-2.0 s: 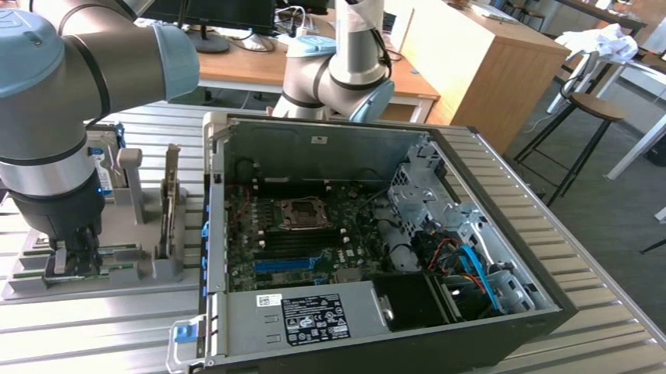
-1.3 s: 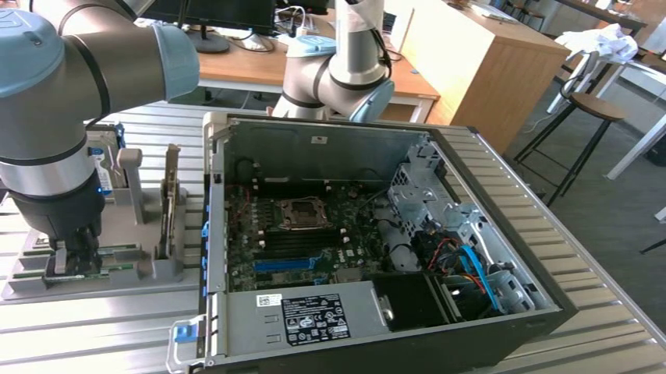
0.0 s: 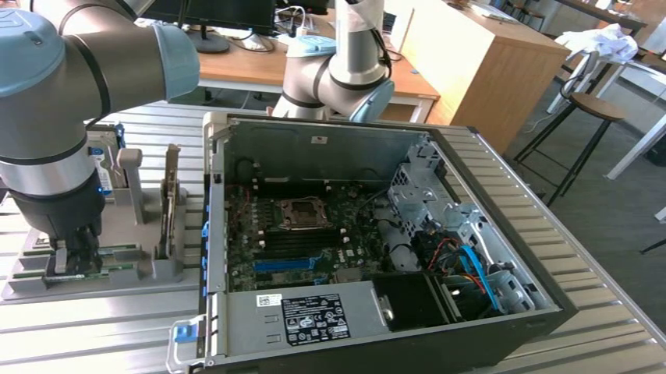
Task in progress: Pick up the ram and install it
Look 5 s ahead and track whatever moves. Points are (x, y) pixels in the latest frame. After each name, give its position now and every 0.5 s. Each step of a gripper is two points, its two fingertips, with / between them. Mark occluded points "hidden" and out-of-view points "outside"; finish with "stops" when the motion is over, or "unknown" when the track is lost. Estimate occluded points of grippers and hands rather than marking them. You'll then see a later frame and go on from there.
green RAM stick: (75, 275) (75, 275) (75, 275) (75, 273) (74, 269) (72, 265) (69, 258) (65, 250) (60, 241) (56, 231) (51, 220)
gripper: (92, 269)/(92, 270) (92, 268)/(92, 269) (92, 268)/(92, 269) (92, 267)/(92, 268) (91, 264)/(91, 265) (89, 259)/(89, 259) (86, 251)/(86, 252) (83, 244)/(83, 245) (79, 235)/(78, 236) (74, 227)/(74, 228) (70, 217)/(70, 218)

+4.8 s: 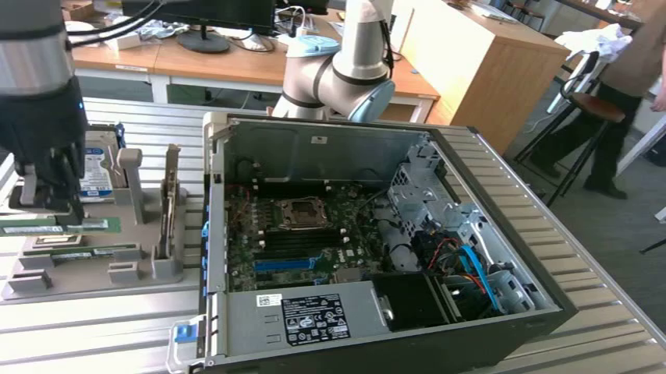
green RAM stick: (53, 224) (49, 215) (44, 205) (40, 195) (36, 186) (35, 183) (33, 178) (30, 172) (27, 162) (23, 152) (19, 141)
gripper: (72, 221)/(72, 222) (67, 211)/(67, 211) (63, 200)/(63, 201) (58, 189)/(58, 189) (54, 178)/(53, 179) (52, 175)/(52, 175) (52, 173)/(51, 174) (49, 165)/(48, 166) (45, 155)/(44, 156) (40, 144)/(40, 145) (36, 134)/(36, 135)

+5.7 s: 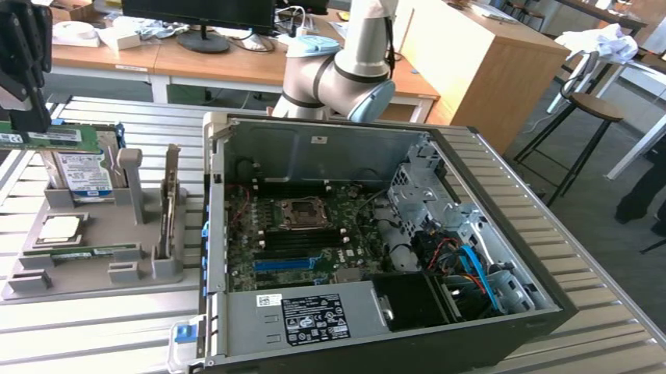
green RAM stick: (15, 136) (15, 135) (16, 135) (17, 135) (25, 135) (34, 135) (43, 135) (51, 135) (63, 136) (75, 136) (85, 136)
gripper: (34, 127)/(33, 128) (34, 127)/(34, 127) (35, 126)/(34, 127) (35, 126)/(35, 127) (43, 126)/(43, 127) (54, 127)/(53, 128) (63, 127)/(63, 128) (74, 128)/(73, 129) (85, 128)/(85, 129) (99, 129)/(99, 130) (110, 130)/(110, 130)

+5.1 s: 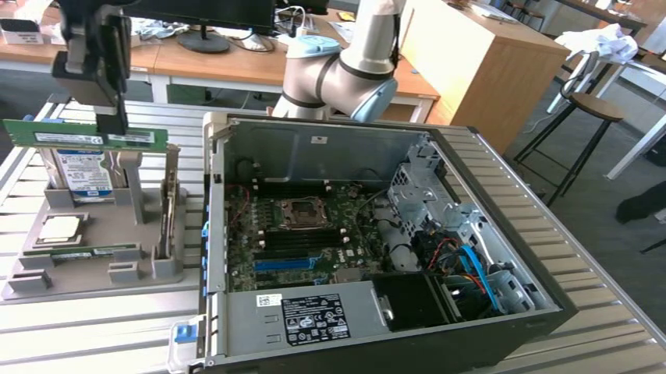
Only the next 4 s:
green RAM stick: (87, 136) (100, 137) (112, 137) (124, 138) (136, 138) (149, 138) (161, 139) (173, 140) (180, 140)
gripper: (113, 130)/(112, 131) (124, 130)/(124, 131) (136, 131)/(135, 132) (148, 132)/(148, 132) (160, 132)/(160, 133) (172, 133)/(172, 134) (183, 133)/(183, 134) (195, 134)/(194, 135) (206, 134)/(206, 135)

